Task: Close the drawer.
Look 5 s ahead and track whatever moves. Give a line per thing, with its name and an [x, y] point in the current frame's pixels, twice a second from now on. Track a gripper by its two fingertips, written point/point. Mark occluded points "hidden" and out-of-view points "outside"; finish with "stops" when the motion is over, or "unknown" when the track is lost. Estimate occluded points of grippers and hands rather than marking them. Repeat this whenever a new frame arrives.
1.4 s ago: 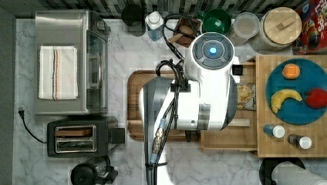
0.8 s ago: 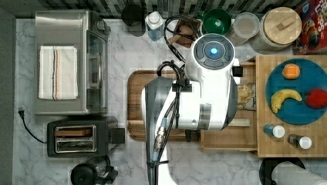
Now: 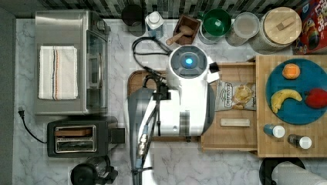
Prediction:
wooden drawer with black handle: [227, 106] [227, 106] [227, 106] [227, 106] [227, 106] [232, 106] [240, 106] [254, 106] [268, 106] [280, 106] [280, 106]
bag of chips: [237, 96] [237, 96] [237, 96] [237, 96] [237, 96] [242, 96] [249, 96] hidden hidden hidden hidden
small pale wooden block: [235, 123] [235, 123] [235, 123] [235, 123] [235, 123] [240, 123] [247, 122] hidden hidden hidden hidden
gripper: [192, 98]/[169, 89] [172, 89]/[153, 88] [165, 98]/[160, 98] [168, 104]/[164, 105] [175, 108]/[171, 109] [193, 104]/[189, 105] [202, 102]/[198, 103] [217, 98]/[213, 99] [243, 98]/[239, 99] [246, 97]/[242, 98] [246, 97]/[242, 98]

